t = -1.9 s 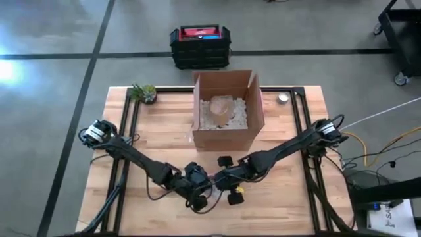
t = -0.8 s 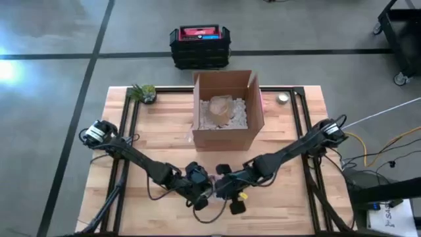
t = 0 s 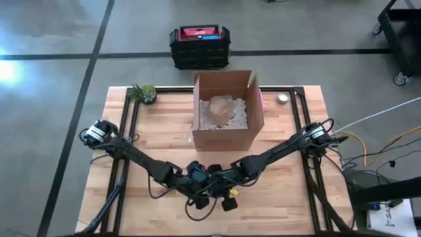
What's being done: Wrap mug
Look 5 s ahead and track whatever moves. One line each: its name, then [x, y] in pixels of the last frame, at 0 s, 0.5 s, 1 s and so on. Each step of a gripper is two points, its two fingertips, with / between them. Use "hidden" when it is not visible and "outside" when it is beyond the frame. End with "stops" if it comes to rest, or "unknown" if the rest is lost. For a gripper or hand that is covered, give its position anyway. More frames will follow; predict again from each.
right gripper: [205, 186]/[206, 189] [212, 184]/[214, 187] [210, 184]/[212, 186] [210, 184]/[212, 186] [214, 180]/[217, 188] [218, 184]/[222, 193] [218, 186]/[222, 194] [215, 186]/[218, 193] [212, 186]/[214, 192] stops

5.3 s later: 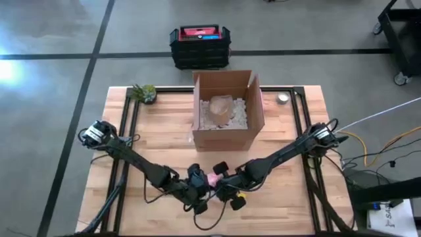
pink mug: [214, 181] [215, 180] [216, 180] [218, 179] [216, 179] [216, 178] [216, 177] [216, 176] [218, 176] [219, 175] [219, 168]
bubble wrap sheet: [213, 184] [214, 184] [215, 183] [217, 183] [215, 182] [216, 180] [216, 179] [216, 177] [219, 177] [221, 177] [220, 168]
left gripper: [210, 186]/[210, 189] [212, 187]/[212, 189] [212, 187]/[211, 189] [211, 186]/[210, 188] [209, 172]/[212, 180] [211, 172]/[213, 179] [213, 172]/[214, 177] stops
right gripper: [213, 188]/[214, 191] [216, 184]/[218, 187] [213, 185]/[214, 187] [218, 184]/[220, 187] [219, 183]/[220, 187] [216, 179]/[218, 184] [213, 175]/[215, 180] [210, 170]/[212, 177] [216, 170]/[219, 178] [220, 171]/[223, 179] [219, 171]/[221, 175]

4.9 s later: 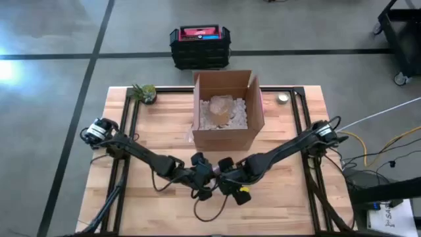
pink mug: [218, 174] [223, 144] [227, 114] hidden hidden hidden [232, 118] stops
bubble wrap sheet: [219, 174] [222, 144] [224, 114] [226, 106] [227, 112] [229, 116] [231, 118] stops
left gripper: [216, 173]/[216, 176] [208, 177]/[208, 180] [199, 181]/[199, 183] [197, 183]/[197, 185] [198, 183]/[198, 185] [195, 177]/[195, 179] [191, 169]/[191, 171] [181, 158]/[181, 159] [173, 142]/[173, 144] stops
right gripper: [218, 177]/[220, 181] [225, 147]/[226, 151] [231, 116]/[232, 121] [231, 107]/[232, 111] [225, 111]/[227, 114] [238, 118]/[239, 125] [257, 125]/[255, 137] [255, 147]/[255, 153] [258, 147]/[258, 148] [259, 144]/[259, 145] [261, 143]/[261, 145]

